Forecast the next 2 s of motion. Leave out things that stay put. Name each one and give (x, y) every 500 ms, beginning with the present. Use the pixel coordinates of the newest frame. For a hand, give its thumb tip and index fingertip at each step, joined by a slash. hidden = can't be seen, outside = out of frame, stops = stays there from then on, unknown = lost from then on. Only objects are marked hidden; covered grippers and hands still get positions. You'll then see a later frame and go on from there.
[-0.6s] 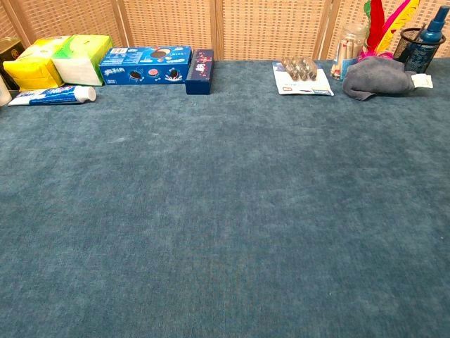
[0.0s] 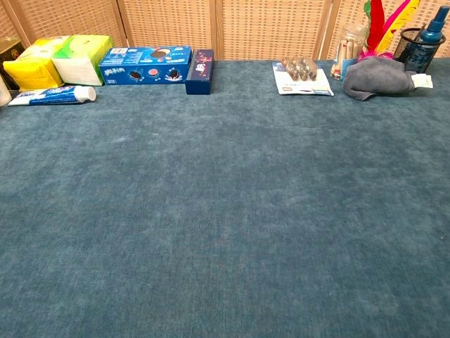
left robot hand: outside outside outside (0, 113)/(32, 42) (36, 184)/(226, 133)

